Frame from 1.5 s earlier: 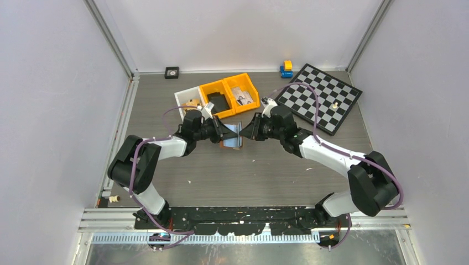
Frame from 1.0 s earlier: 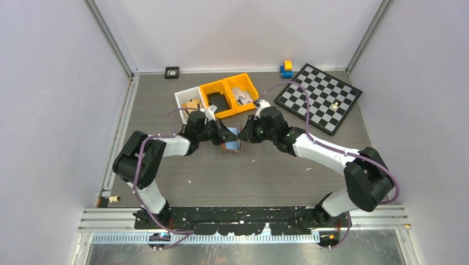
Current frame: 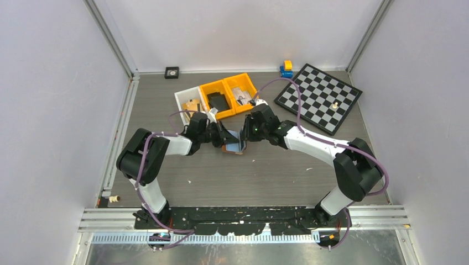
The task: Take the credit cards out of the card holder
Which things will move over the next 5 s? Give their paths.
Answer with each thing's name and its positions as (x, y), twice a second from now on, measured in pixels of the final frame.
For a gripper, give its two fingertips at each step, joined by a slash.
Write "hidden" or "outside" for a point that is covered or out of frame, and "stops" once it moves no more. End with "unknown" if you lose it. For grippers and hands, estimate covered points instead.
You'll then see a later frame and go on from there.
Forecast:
brown card holder with blue sleeves: (234, 141) (235, 140) (237, 139) (239, 138) (241, 136) (242, 138) (242, 136) (243, 138) (245, 139) (247, 135) (248, 130)
robot's left gripper: (238, 141)/(239, 141) (239, 139)/(240, 139) (239, 138)/(240, 137) (240, 135)/(240, 135) (237, 132)/(242, 129) (234, 130)/(244, 127) (239, 131)/(248, 129) (240, 134)/(250, 133) (237, 136)/(248, 134) (232, 131)/(237, 129) (233, 130)/(241, 126)
robot's right gripper: (242, 136)/(246, 136) (241, 139)/(248, 139) (243, 139)/(245, 138) (245, 136)/(247, 136) (247, 136)/(249, 136) (248, 136)/(251, 136) (248, 135)/(251, 135) (248, 137)/(251, 137) (252, 137)/(255, 137) (256, 133)/(258, 133) (255, 130)/(258, 130)

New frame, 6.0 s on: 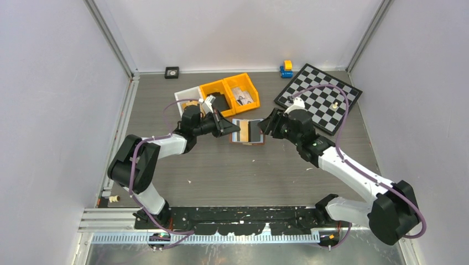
brown card holder with blue sleeves: (247, 132) (247, 132) (248, 130) (247, 128) (246, 125) (242, 124) (220, 118) (198, 116) (175, 114) (178, 115) (184, 117)
gold credit card: (244, 131) (244, 131) (244, 129) (244, 126) (243, 124) (250, 124) (254, 125) (227, 116) (200, 107) stops
black credit card: (255, 131) (256, 131) (256, 129) (256, 127) (256, 124) hidden (229, 117) (206, 112) (183, 108) (185, 109) (192, 112)
robot's left gripper: (239, 128)/(239, 128) (239, 129)/(239, 129) (240, 127)/(240, 127) (239, 123)/(240, 123) (238, 121)/(238, 121) (233, 121)/(233, 120) (214, 117)/(214, 116) (184, 115)/(184, 115) (169, 118)/(170, 118) (172, 119)/(172, 119) (177, 120)/(177, 120)
robot's right gripper: (259, 124)/(269, 126) (251, 129)/(255, 129) (247, 127)/(249, 128) (245, 124)/(246, 124) (247, 122)/(247, 122) (255, 122)/(255, 122) (259, 124)/(259, 124) (225, 120)/(225, 120) (198, 104)/(198, 104) (192, 107)/(192, 107) (195, 105)/(202, 105)

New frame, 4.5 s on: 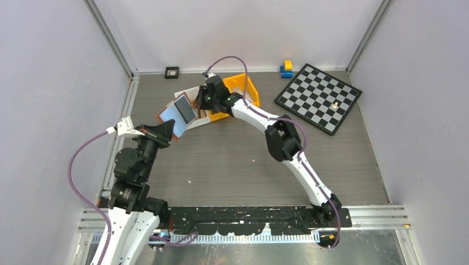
brown card holder with blue sleeves: (178, 115) (184, 117) (197, 118) (217, 118) (227, 119) (231, 119) (232, 119) (234, 120) (237, 122) (239, 124) (236, 122)
black credit card: (185, 109) (192, 112) (205, 114) (226, 116) (236, 118) (240, 118) (242, 118) (244, 119) stops
robot's left gripper: (172, 119)/(172, 119) (177, 120)/(178, 120) (191, 121)/(191, 121) (211, 118)/(211, 118) (218, 117)/(218, 117) (221, 116)/(221, 116) (222, 117)/(222, 116) (223, 117)/(223, 117) (221, 121)/(222, 119) (218, 121)/(221, 121) (234, 130)/(237, 130)
robot's right gripper: (192, 107)/(192, 107) (196, 105)/(203, 105) (226, 111)/(243, 111) (244, 126)/(258, 125) (243, 121)/(252, 122) (245, 121)/(251, 122) (246, 119)/(251, 121) (247, 118)/(248, 118) (249, 120)/(250, 121) (251, 124)/(253, 124) (248, 120)/(249, 121)

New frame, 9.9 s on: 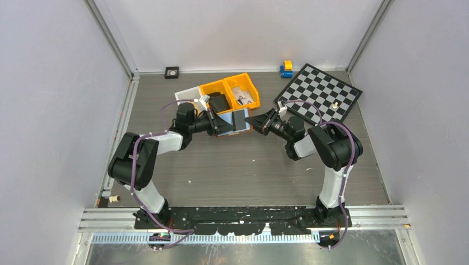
brown card holder with blue sleeves: (233, 122) (233, 122) (232, 124) (233, 123) (234, 123) (233, 124) (234, 124) (240, 124) (246, 124) (250, 124) (251, 123)
black credit card: (239, 120) (239, 121) (237, 122) (236, 122) (236, 122) (236, 122) (235, 121) (231, 117) (227, 112) (222, 106) (217, 100)
robot's left gripper: (234, 128)/(234, 127) (234, 127)/(234, 127) (231, 128)/(231, 128) (230, 128)/(230, 128) (231, 127)/(232, 125) (231, 129)/(233, 127) (232, 126)/(232, 126) (227, 125)/(227, 125) (223, 127)/(223, 127) (222, 107)/(222, 107) (217, 99)/(217, 99)
robot's right gripper: (245, 119)/(245, 121) (243, 123)/(243, 123) (243, 123)/(244, 124) (244, 123)/(244, 124) (244, 122)/(244, 123) (244, 123)/(244, 124) (243, 124)/(243, 124) (252, 122)/(252, 123) (258, 123)/(258, 124) (261, 123)/(261, 124) (262, 124)/(262, 125)

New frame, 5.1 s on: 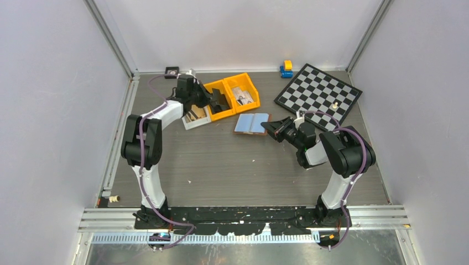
brown card holder with blue sleeves: (251, 123) (251, 123) (251, 124) (249, 123) (244, 119) (237, 121) (233, 124) (232, 125) (230, 125) (227, 125) (224, 127)
robot's left gripper: (216, 99)/(216, 99) (218, 101)/(220, 100) (216, 110)/(228, 105) (202, 135)/(218, 130) (218, 128)/(232, 125) (226, 132)/(237, 129) (230, 128)/(238, 126) (231, 127)/(232, 127) (228, 126)/(229, 126) stops
robot's right gripper: (262, 124)/(262, 124) (262, 124)/(263, 124) (262, 124)/(262, 125) (260, 123)/(260, 124) (255, 117)/(255, 118) (248, 119)/(248, 119) (244, 125)/(244, 126) (243, 125)/(243, 126) (246, 123)/(248, 124) (245, 125)/(246, 125) (239, 126)/(239, 126)

